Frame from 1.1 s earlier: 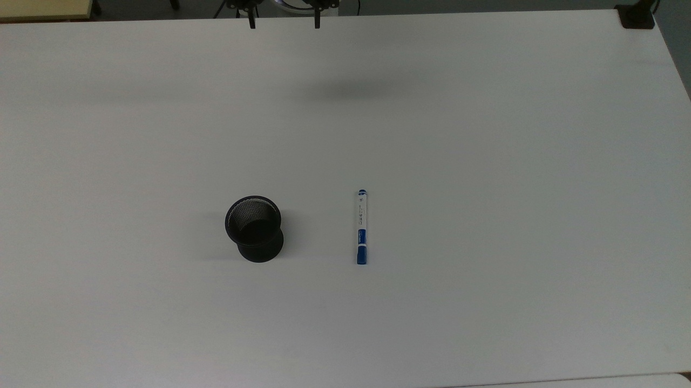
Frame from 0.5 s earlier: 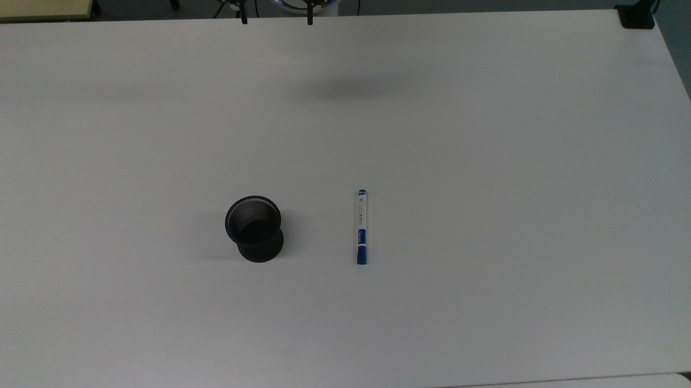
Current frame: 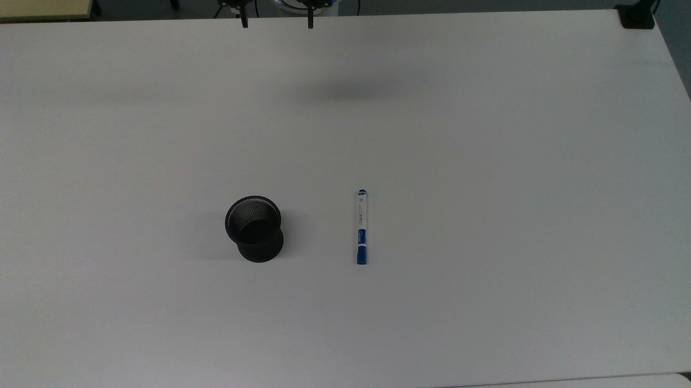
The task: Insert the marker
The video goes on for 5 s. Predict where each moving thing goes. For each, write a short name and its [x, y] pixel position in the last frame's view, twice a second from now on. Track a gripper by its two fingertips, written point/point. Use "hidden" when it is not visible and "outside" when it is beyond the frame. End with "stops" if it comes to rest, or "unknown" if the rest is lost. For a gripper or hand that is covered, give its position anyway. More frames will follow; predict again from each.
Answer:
blue and white marker: [362, 227] [362, 227] [362, 227] [362, 227] [362, 227] [362, 227] [362, 227] [360, 229] [349, 229] [299, 209] [254, 200]
gripper: [249, 25]/[308, 26] [274, 74]/[332, 72] [310, 134]/[365, 133] [339, 183]/[389, 184] [343, 218]/[377, 220] [347, 228]/[376, 230] [348, 252]/[377, 254] [356, 256]/[366, 257] [344, 260]/[354, 261] [288, 233]/[299, 236] [240, 217]/[252, 220]

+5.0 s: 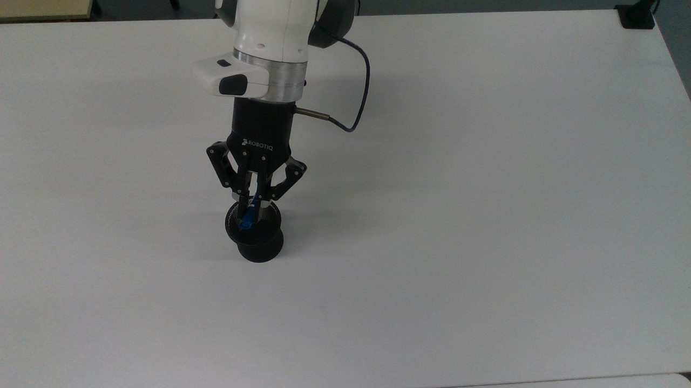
blue and white marker: [256, 199] [238, 206] [237, 221] [235, 233] [239, 236] [252, 235] stops
gripper: [243, 216]/[255, 220] [218, 218]/[229, 222] [225, 236]/[236, 239] [220, 248]/[231, 252] [223, 253]/[235, 257] [212, 244]/[256, 257] [243, 238]/[299, 253] [311, 201]/[366, 221] [309, 149]/[366, 163] [257, 91]/[317, 94] [238, 40]/[299, 43]

